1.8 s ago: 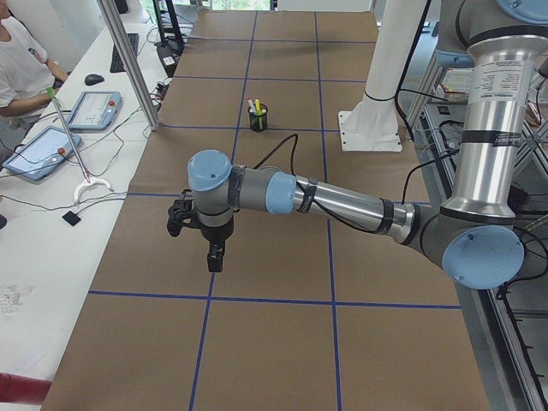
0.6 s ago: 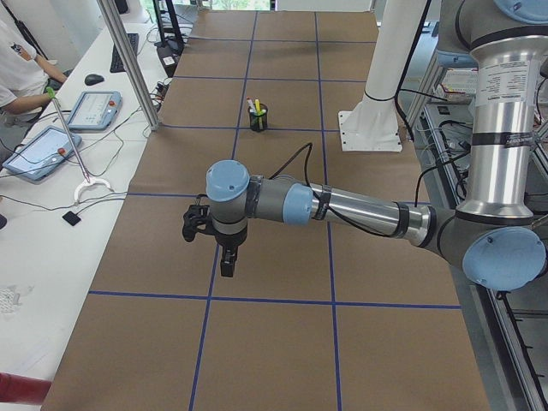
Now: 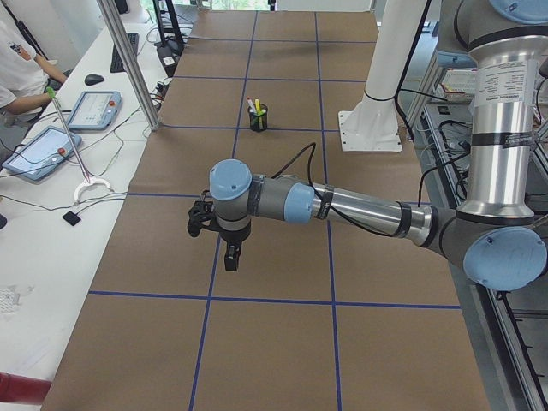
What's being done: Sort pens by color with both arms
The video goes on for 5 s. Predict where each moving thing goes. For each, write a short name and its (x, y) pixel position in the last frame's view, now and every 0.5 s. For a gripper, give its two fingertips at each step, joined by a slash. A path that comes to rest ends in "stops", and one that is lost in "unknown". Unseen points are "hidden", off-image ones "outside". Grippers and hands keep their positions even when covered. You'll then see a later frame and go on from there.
robot's right gripper: (273, 11)/(270, 5) (269, 21)/(268, 17) (257, 49)/(260, 44) (256, 75)/(262, 67) (243, 99)/(251, 88) (245, 113)/(253, 101) (247, 114)/(254, 101) (249, 113)/(255, 103) stops

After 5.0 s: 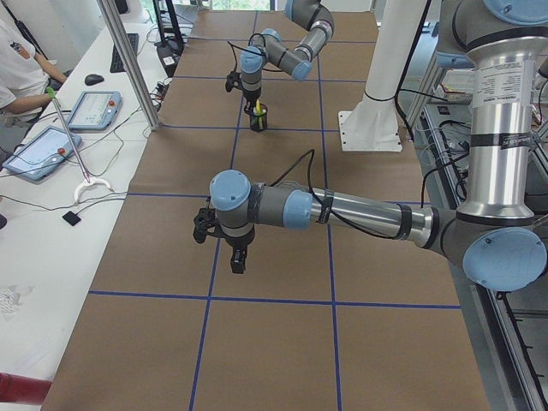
blue marker: (256, 116) (256, 116) (254, 112) (249, 101) (242, 89) (216, 78) (196, 71) (195, 81) (199, 88) (204, 94) (207, 99)
robot's right gripper: (252, 115)/(254, 107) (252, 114)/(254, 108) (252, 113)/(253, 109) (247, 104)/(248, 101) (242, 81)/(243, 78) (214, 57)/(216, 55) (199, 63)/(200, 61) (201, 78)/(202, 76) (212, 87)/(212, 86) (214, 91)/(215, 89) (214, 93)/(215, 92)

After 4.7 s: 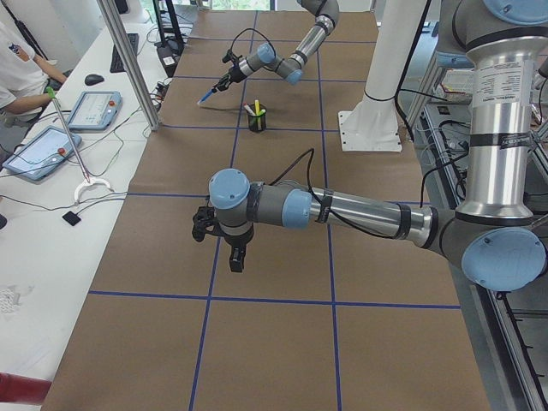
blue marker: (205, 97) (208, 100) (210, 104) stops
robot's left gripper: (240, 267)/(245, 238) (240, 267)/(246, 238) (239, 265)/(245, 237) (238, 248)/(242, 220) (243, 190)/(243, 167) (255, 141)/(252, 121) (252, 116)/(245, 101) (245, 109)/(240, 96) (245, 101)/(242, 89) (247, 105)/(245, 96) (248, 109)/(247, 101)
robot's right gripper: (213, 91)/(214, 90) (215, 95)/(216, 93) (217, 97)/(218, 95) (220, 98)/(223, 89) (224, 81)/(227, 75) (238, 51)/(242, 49) (249, 33)/(253, 32) (249, 35)/(253, 33) (248, 39)/(251, 37) stops

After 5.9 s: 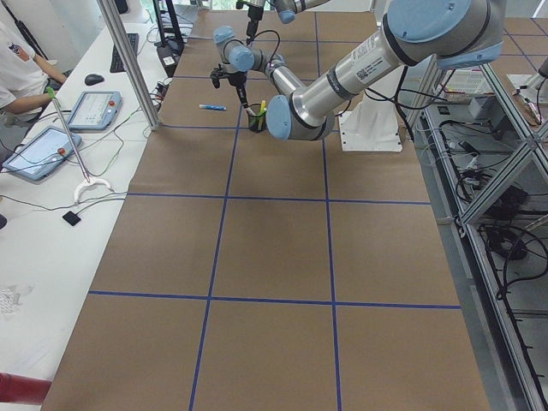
white marker with red cap: (253, 116) (236, 106) (218, 97) (207, 102) (203, 113) (203, 112) (206, 111) (214, 111) stops
robot's left gripper: (247, 108)/(246, 106) (237, 85)/(236, 83) (221, 82)/(220, 79) (209, 103)/(208, 100) (207, 115)/(207, 112) (207, 111)/(207, 108) (211, 108)/(210, 101) (219, 104)/(218, 87) (219, 94)/(219, 76) (213, 115)/(214, 96) (218, 148)/(220, 129)
robot's right gripper: (249, 44)/(252, 41) (248, 44)/(251, 41) (246, 44)/(250, 41) (246, 44)/(249, 41) (246, 45)/(249, 42) (246, 45)/(249, 42) (246, 46)/(249, 43) (245, 46)/(249, 42) (238, 50)/(243, 48) (233, 66)/(241, 66) (248, 83)/(256, 81)

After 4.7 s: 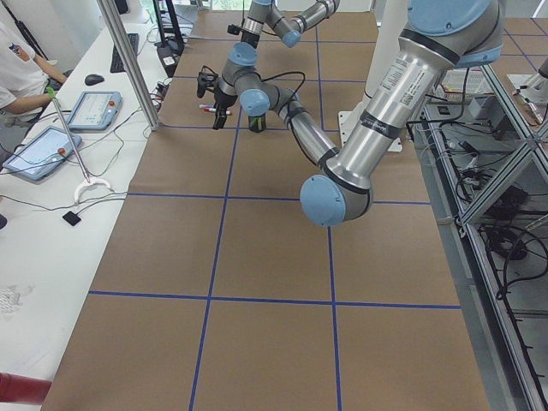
green highlighter: (258, 118) hidden hidden hidden hidden hidden hidden hidden hidden (224, 89) (207, 101)
robot's left gripper: (215, 128)/(216, 109) (221, 157)/(223, 138) (222, 172)/(225, 152) (223, 172)/(226, 152) (224, 171)/(226, 150) (225, 171)/(227, 150) (225, 171)/(227, 150) (225, 169)/(227, 149) (225, 169)/(227, 148) stops
robot's right gripper: (236, 73)/(245, 73) (256, 91)/(263, 86) (265, 108)/(271, 100) (264, 115)/(267, 104) (262, 116)/(265, 107) (261, 115)/(263, 108) (262, 114)/(263, 111) (258, 108)/(259, 106) (249, 87)/(250, 85) (225, 78)/(226, 77) (198, 98)/(199, 96)

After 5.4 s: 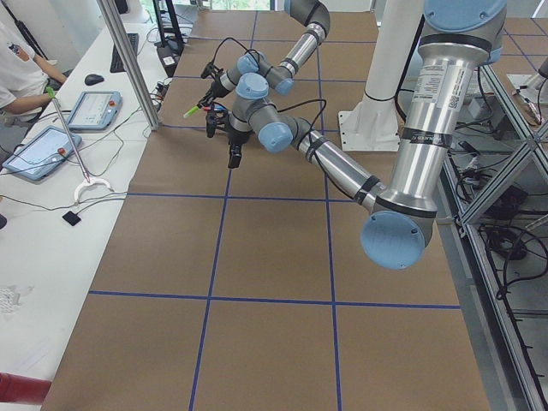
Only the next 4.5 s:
green highlighter: (193, 110) (197, 112) (203, 121) (205, 126) stops
robot's left gripper: (231, 167)/(231, 146) (230, 166)/(231, 145) (229, 166)/(229, 145) (232, 140)/(228, 122) (232, 112)/(224, 98) (237, 94)/(226, 86) (243, 98)/(233, 93) (251, 104)/(243, 100) (249, 107)/(239, 103) (247, 109)/(238, 105)
robot's right gripper: (199, 107)/(200, 104) (203, 110)/(204, 107) (205, 110)/(209, 102) (218, 93)/(222, 84) (231, 69)/(236, 62) (240, 63)/(244, 56) stops

